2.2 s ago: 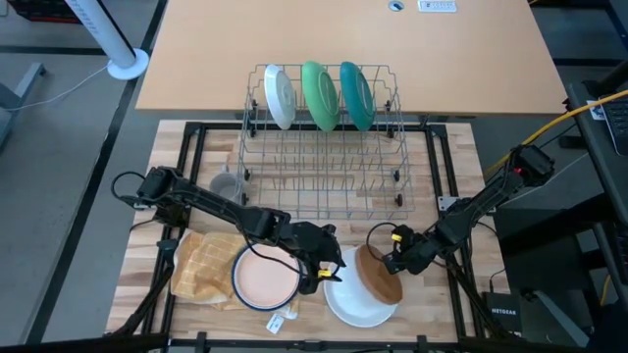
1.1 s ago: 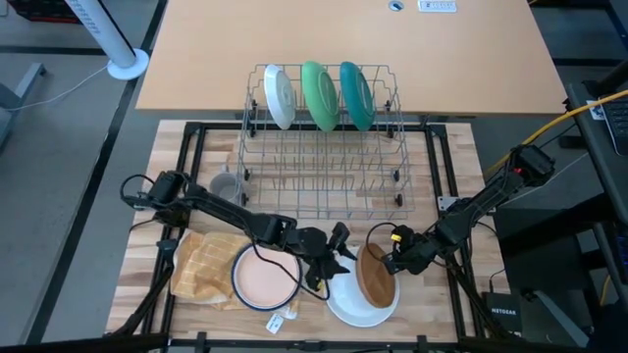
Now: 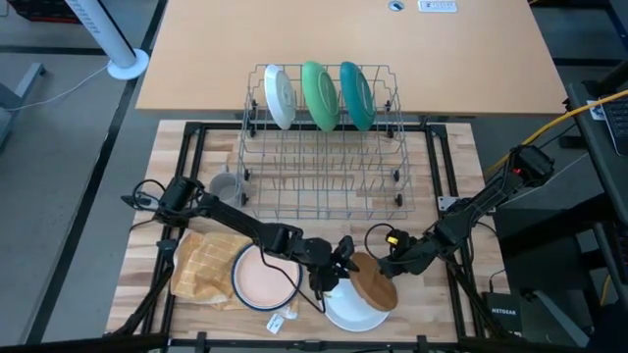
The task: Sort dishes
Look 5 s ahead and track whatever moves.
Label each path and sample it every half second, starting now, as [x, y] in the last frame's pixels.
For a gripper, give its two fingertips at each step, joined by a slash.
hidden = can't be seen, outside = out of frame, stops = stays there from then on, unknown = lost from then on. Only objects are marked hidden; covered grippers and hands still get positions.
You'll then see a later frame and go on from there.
wooden plate: [373, 281] [373, 287] [363, 256] [356, 253] [331, 247] [296, 196] [272, 149] [266, 135] [260, 121] [240, 114] [237, 139]
robot's left gripper: [359, 271]/[354, 275] [356, 280]/[352, 286] [355, 278]/[354, 280] [364, 283]/[364, 285] [339, 271]/[339, 273] [312, 213]/[313, 214] [287, 152]/[288, 152] [291, 156]/[292, 156] [295, 124]/[296, 124] [244, 99]/[244, 99] [239, 123]/[239, 123]
robot's right gripper: [380, 272]/[381, 272] [378, 268]/[379, 268] [386, 239]/[386, 239] [401, 221]/[401, 220] [405, 222]/[405, 222] [405, 222]/[405, 222] [404, 221]/[404, 221] [404, 220]/[404, 220] [404, 220]/[404, 220] [402, 210]/[402, 210] [401, 204]/[401, 204]

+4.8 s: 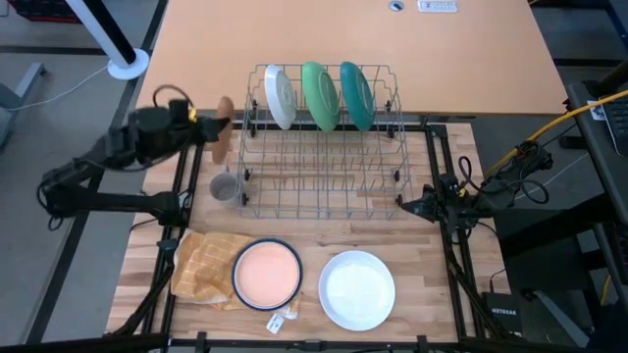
wooden plate: [223, 130] [258, 153] [266, 161] [272, 167] [273, 169] [273, 168] [273, 168] [273, 167] [267, 167] [261, 160] [262, 166]
robot's left gripper: [230, 118]/[231, 118] [251, 139]/[251, 139] [264, 147]/[264, 147] [274, 155]/[274, 154] [275, 156]/[276, 155] [274, 155]/[276, 155] [273, 152]/[275, 152] [273, 153]/[274, 153] [269, 151]/[276, 153] [256, 139]/[263, 141] [254, 147]/[261, 149]

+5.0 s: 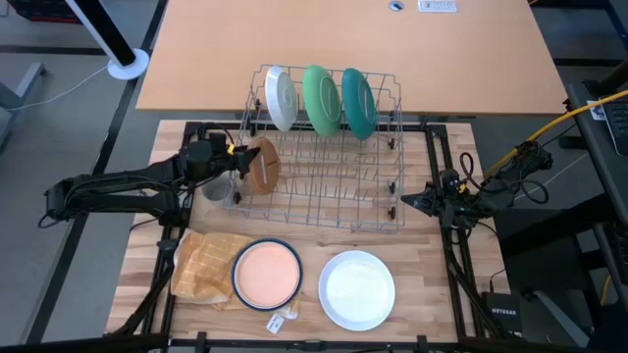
robot's left gripper: [254, 147]/[261, 149] [240, 142]/[247, 145] [245, 153]/[237, 162] [308, 213]/[303, 231] [338, 253]/[334, 270] [335, 281]/[330, 297] [337, 300]/[328, 312] [319, 305]/[308, 311] [321, 299]/[310, 304] [328, 296]/[318, 301] [325, 305]/[314, 309]
robot's right gripper: [401, 199]/[401, 199] [401, 199]/[401, 199] [401, 199]/[401, 199] [401, 199]/[401, 199] [395, 233]/[393, 232] [397, 283]/[390, 277] [388, 286]/[387, 283] [384, 284]/[388, 283] [394, 273]/[401, 272] stops

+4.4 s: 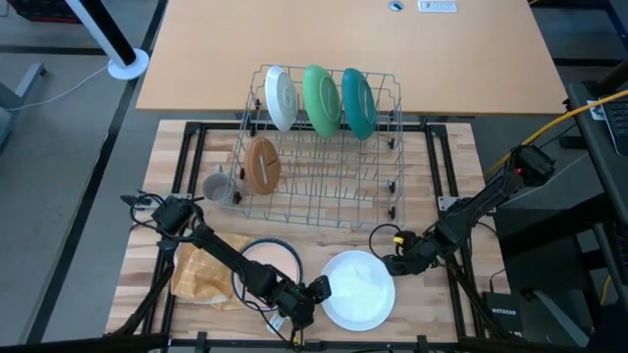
large white plate: [356, 290] [356, 291] [355, 292] [355, 292] [359, 289] [362, 287] [364, 292] [364, 298] [359, 303] [357, 306] [355, 310]
robot's left gripper: [328, 297]/[318, 302] [326, 303]/[315, 307] [329, 299]/[318, 303] [336, 284]/[325, 288] [337, 277]/[330, 281] [340, 269]/[335, 272] [344, 282]/[338, 285] [348, 287]/[343, 289] [354, 286]/[349, 289] [350, 293]/[348, 294] [343, 306]/[341, 307]
robot's right gripper: [393, 274]/[400, 273] [390, 276]/[398, 275] [385, 280]/[392, 280] [377, 289]/[384, 288] [380, 293]/[387, 292] [384, 293]/[391, 292] [387, 291]/[392, 290] [386, 291]/[390, 290] [379, 297]/[383, 296] stops

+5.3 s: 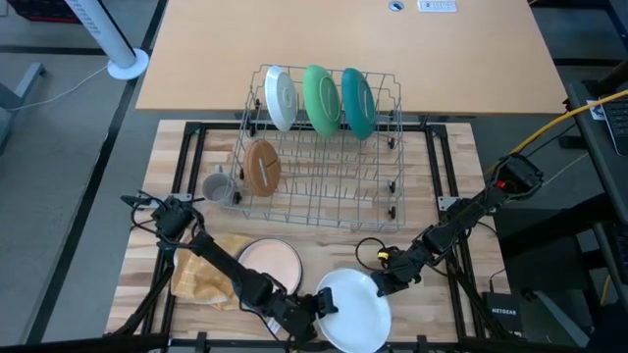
large white plate: [353, 312] [352, 312] [357, 317] [376, 290] [382, 233] [374, 157] [368, 153] [363, 158] [361, 156] [359, 167] [360, 176]
robot's left gripper: [338, 310]/[336, 311] [337, 311]/[335, 312] [338, 318]/[337, 321] [363, 302]/[363, 307] [382, 242]/[384, 246] [377, 171]/[380, 171] [372, 164]/[374, 165] [368, 167]/[371, 167] [365, 162]/[368, 163] [364, 172]/[367, 173] [362, 174]/[367, 174]
robot's right gripper: [379, 296]/[384, 295] [374, 290]/[379, 289] [382, 279]/[385, 277] [396, 242]/[393, 240] [459, 176]/[449, 173] [464, 167]/[455, 164] [464, 168]/[455, 165] [460, 172]/[451, 168] stops

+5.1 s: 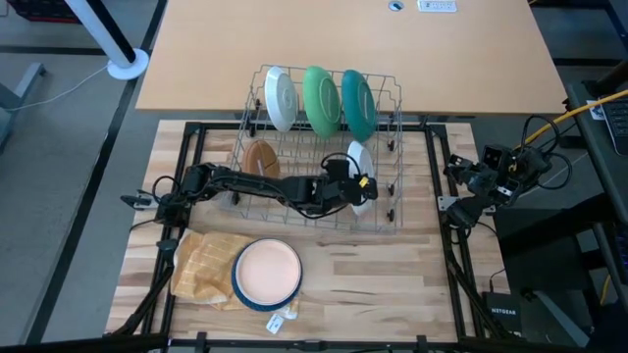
pink plate: [269, 272] [269, 272] [269, 272] [269, 272] [269, 272] [269, 272] [269, 271] [270, 268] [273, 261] [277, 266] [291, 269]
pale lavender plate: [269, 272] [269, 272] [269, 272] [269, 272] [269, 272] [269, 272] [269, 272] [270, 269] [273, 262] [275, 266] [284, 266]
robot's left gripper: [363, 174]/[368, 175] [360, 176]/[372, 181] [341, 171]/[353, 181] [320, 201]/[328, 214] [273, 280]/[272, 297] [267, 294]/[266, 312] [266, 293]/[263, 310] [266, 289]/[263, 305] [271, 290]/[271, 292] [279, 298]/[279, 298] [297, 303]/[297, 303]
robot's right gripper: [456, 175]/[448, 171] [456, 175]/[448, 171] [454, 177]/[446, 173] [447, 183]/[440, 179] [415, 206]/[410, 201] [399, 217]/[395, 212] stops

